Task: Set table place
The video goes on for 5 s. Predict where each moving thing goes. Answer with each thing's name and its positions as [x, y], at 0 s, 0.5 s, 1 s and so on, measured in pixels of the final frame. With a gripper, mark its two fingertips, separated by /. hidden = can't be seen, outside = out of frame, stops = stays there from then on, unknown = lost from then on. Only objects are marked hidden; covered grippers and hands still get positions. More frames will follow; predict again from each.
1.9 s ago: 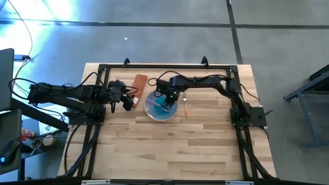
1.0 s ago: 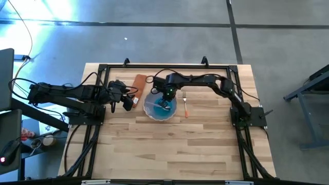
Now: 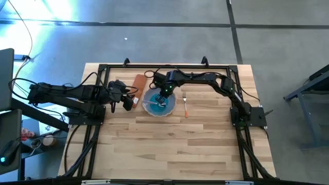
robot's left gripper: [130, 91]/[135, 95] [130, 91]/[135, 95] [130, 91]/[135, 95] [130, 91]/[134, 96] [129, 91]/[133, 96] [128, 92]/[133, 96] [128, 92]/[133, 96] [128, 92]/[133, 96] [128, 92]/[133, 96] [128, 91]/[132, 95] [141, 83]/[141, 83]
robot's right gripper: [164, 97]/[164, 97] [165, 93]/[165, 93] [165, 92]/[166, 90] [162, 109]/[162, 109] [163, 112]/[163, 112] [163, 106]/[163, 106] [164, 101]/[164, 101] [161, 73]/[161, 73] [159, 78]/[159, 78] [161, 81]/[161, 81] [168, 74]/[168, 74]

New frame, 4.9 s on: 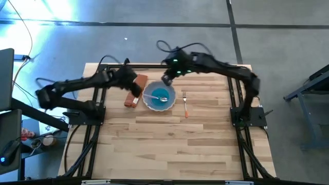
white scalloped plate: [159, 96] [159, 96] [159, 96] [162, 100] [165, 104] stops
blue bowl: [159, 96] [159, 96] [159, 96] [162, 100] [166, 104] stops
spoon with lilac handle: [156, 98] [156, 98] [156, 98] [158, 101] [162, 106] stops
robot's left gripper: [137, 88]/[138, 88] [153, 77]/[153, 77] [149, 79]/[149, 79] [150, 84]/[150, 84] [154, 91]/[154, 91] [152, 86]/[152, 86] [154, 87]/[154, 87] [139, 98]/[139, 98] [133, 101]/[133, 101] stops
robot's right gripper: [163, 75]/[163, 75] [192, 69]/[192, 69] [195, 74]/[195, 74] [194, 76]/[194, 76] [194, 76]/[194, 76] [204, 75]/[204, 75] [200, 91]/[200, 91] [210, 94]/[210, 94] [210, 97]/[210, 97] stops

